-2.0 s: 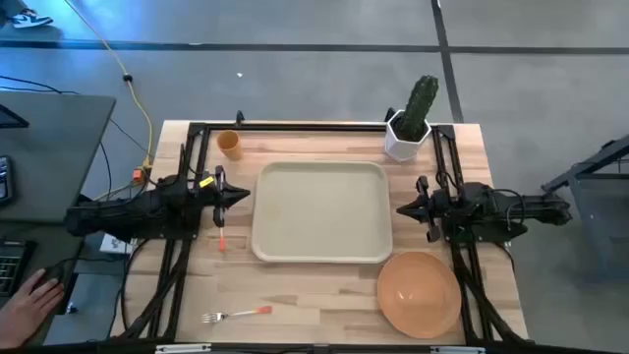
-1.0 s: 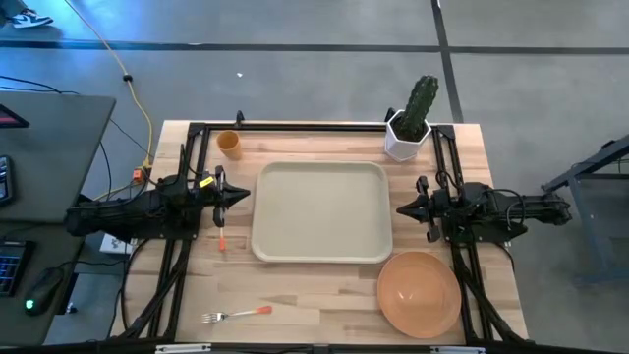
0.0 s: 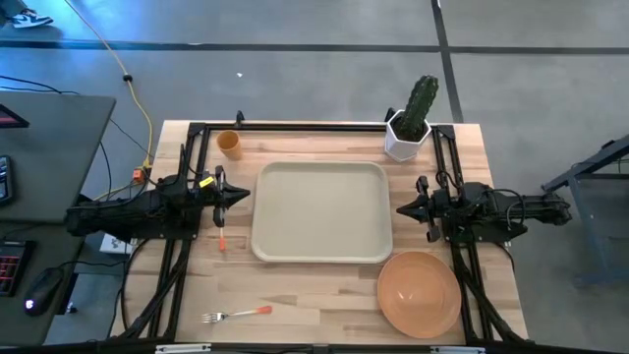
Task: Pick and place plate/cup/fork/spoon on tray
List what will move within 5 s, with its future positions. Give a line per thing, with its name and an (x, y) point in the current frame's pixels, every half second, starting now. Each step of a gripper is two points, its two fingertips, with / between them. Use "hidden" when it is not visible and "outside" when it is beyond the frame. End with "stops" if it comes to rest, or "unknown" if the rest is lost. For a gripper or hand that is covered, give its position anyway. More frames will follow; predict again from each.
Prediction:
robot's left gripper: (250, 193)/(250, 193) (250, 193)/(250, 193) (248, 186)/(248, 186) (242, 176)/(242, 176) (239, 165)/(239, 165) (241, 166)/(241, 166) (250, 166)/(252, 170) (270, 171)/(273, 177) (316, 184)/(318, 191) (373, 204)/(376, 211) (402, 234)/(406, 244)
robot's right gripper: (398, 211)/(398, 211) (398, 211)/(398, 211) (399, 203)/(399, 203) (400, 178)/(400, 178) (404, 172)/(404, 172) (394, 189)/(394, 189) (383, 197)/(383, 197) (393, 211)/(393, 211) (401, 230)/(401, 230) (423, 247)/(423, 247) (428, 255)/(429, 251)

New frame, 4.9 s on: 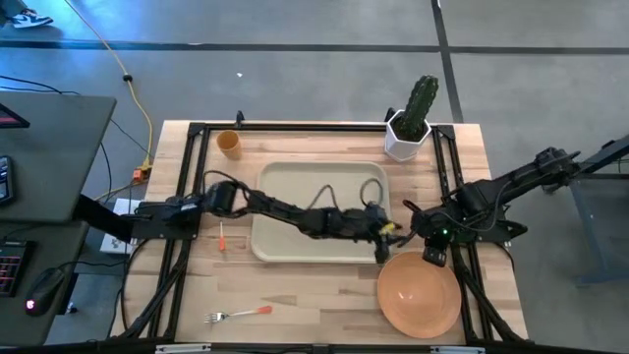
orange plate: (419, 295) (419, 295) (419, 295) (417, 298) (407, 313) (409, 309) (413, 300) (411, 298) (409, 297) (399, 307) (374, 265)
robot's left gripper: (402, 229)/(406, 238) (386, 255)/(391, 264) (379, 269)/(386, 277) (378, 276)/(384, 283) (376, 287)/(377, 288) (378, 279)/(378, 279) (383, 263)/(384, 263) (381, 259)/(386, 264) (375, 268)/(379, 273) (374, 272)/(374, 272) (355, 225)/(355, 225)
robot's right gripper: (428, 254)/(429, 251) (426, 249)/(429, 242) (425, 248)/(427, 241) (426, 250)/(429, 243) (423, 245)/(425, 239) (420, 241)/(423, 234) (426, 251)/(429, 244) (430, 260)/(433, 253) (427, 258)/(430, 251) (417, 246)/(421, 240) (411, 235)/(416, 230)

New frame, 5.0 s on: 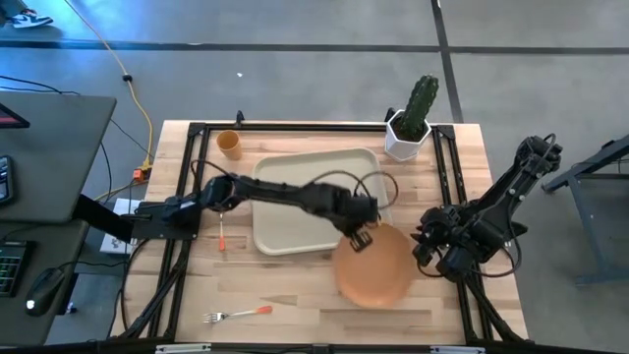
orange plate: (374, 265) (350, 214) (325, 201) (324, 202) stops
robot's left gripper: (355, 225)/(355, 225) (330, 181)/(330, 181) (301, 177)/(301, 177) (291, 176)/(291, 176) (298, 177)/(298, 177) (302, 176)/(304, 179) (299, 154)/(304, 162) (261, 131)/(268, 140) (239, 124)/(249, 129) (217, 119)/(228, 121) (220, 131)/(229, 132)
robot's right gripper: (411, 235)/(416, 230) (409, 216)/(414, 211) (397, 203)/(400, 202) (384, 214)/(384, 214) (385, 238)/(385, 238) (383, 234)/(383, 234) (373, 214)/(375, 214) (348, 190)/(356, 190) (329, 168)/(337, 165) (338, 155)/(345, 150) (342, 149)/(349, 145)

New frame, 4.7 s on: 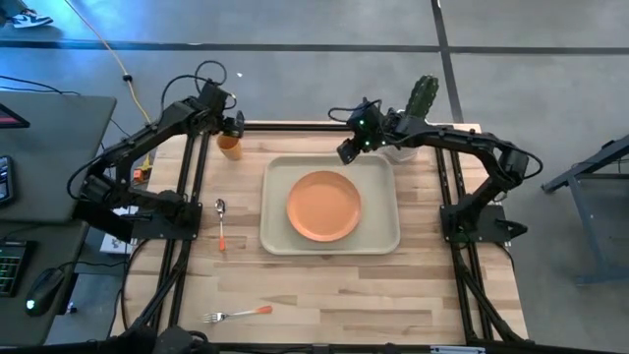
orange cup: (230, 145) (230, 145) (230, 145) (230, 145) (230, 145) (230, 144) (230, 144) (250, 139) (274, 157) (281, 169) (280, 168)
robot's left gripper: (217, 124)/(228, 127) (219, 131)/(228, 131) (217, 130)/(226, 131) (218, 138)/(226, 138) (213, 124)/(222, 125) (214, 134)/(222, 137) (216, 137)/(220, 139) (232, 122)/(232, 122) (273, 151)/(273, 151) (274, 160)/(274, 161) (270, 149)/(275, 156)
robot's right gripper: (341, 149)/(348, 144) (342, 150)/(349, 145) (342, 150)/(348, 145) (344, 152)/(350, 146) (345, 151)/(351, 145) (346, 151)/(352, 146) (347, 151)/(353, 146) (359, 145)/(366, 141) (372, 155)/(381, 152) (367, 166)/(376, 164) (363, 167)/(378, 164)

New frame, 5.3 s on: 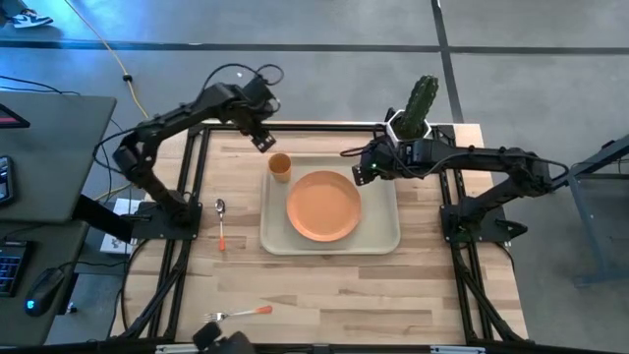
spoon with orange handle: (221, 223) (221, 223) (221, 223) (221, 223) (219, 220) (221, 218) (228, 214) (239, 195) (268, 175) (298, 155) (321, 148)
robot's left gripper: (256, 132)/(263, 140) (224, 153)/(234, 158) (217, 183)/(227, 187) (210, 200)/(218, 204) (215, 202)/(223, 205) (219, 208)/(220, 209) (225, 199)/(225, 199) (235, 175)/(235, 175) (274, 133)/(274, 133) (310, 123)/(310, 123) (318, 126)/(318, 126)
robot's right gripper: (362, 169)/(377, 165) (354, 167)/(368, 162) (353, 182)/(365, 177) (353, 176)/(363, 171) (353, 176)/(363, 171) (353, 175)/(364, 170) (353, 174)/(364, 170) (340, 169)/(349, 169) (326, 148)/(331, 147) (326, 132)/(331, 128) (326, 125)/(329, 121)

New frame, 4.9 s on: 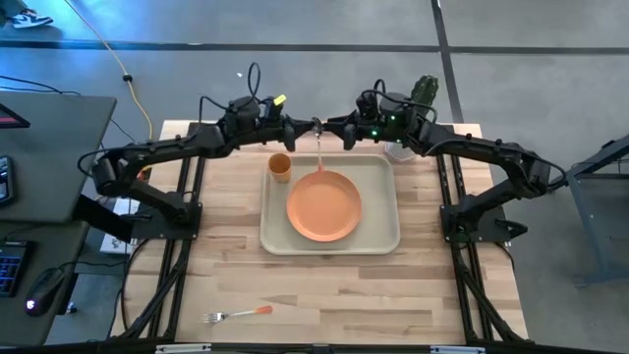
spoon with orange handle: (319, 147) (325, 153) (334, 156) (345, 164) (362, 179) (373, 194) (369, 201) stops
robot's left gripper: (314, 124)/(314, 124) (321, 131)/(321, 131) (326, 133)/(326, 133) (316, 122)/(317, 123) (292, 120)/(294, 122) (288, 122)/(291, 125) (281, 139)/(283, 141) (258, 151)/(260, 154) (242, 201)/(244, 203) (231, 277)/(232, 282) (229, 314)/(229, 320)
robot's right gripper: (326, 124)/(329, 121) (329, 128)/(332, 125) (329, 134)/(330, 133) (342, 141)/(342, 141) (365, 163)/(365, 163) (374, 178)/(374, 178) (369, 187)/(369, 187) (367, 186)/(371, 186) (368, 170)/(375, 169) (369, 179)/(374, 176) (368, 191)/(374, 187)

